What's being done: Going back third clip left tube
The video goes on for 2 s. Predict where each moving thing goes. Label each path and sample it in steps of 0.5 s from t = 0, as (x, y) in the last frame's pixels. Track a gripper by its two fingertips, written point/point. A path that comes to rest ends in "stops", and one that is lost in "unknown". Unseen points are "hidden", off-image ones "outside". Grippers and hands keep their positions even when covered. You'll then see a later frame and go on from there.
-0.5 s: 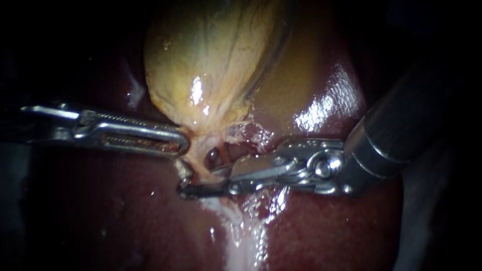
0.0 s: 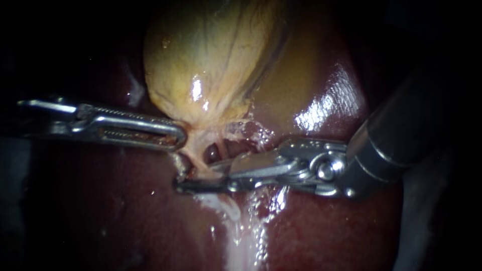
right gripper: (177, 180)/(175, 188) (193, 158)/(184, 196) (232, 150)/(226, 195) (276, 135)/(277, 183) (286, 133)/(288, 183)

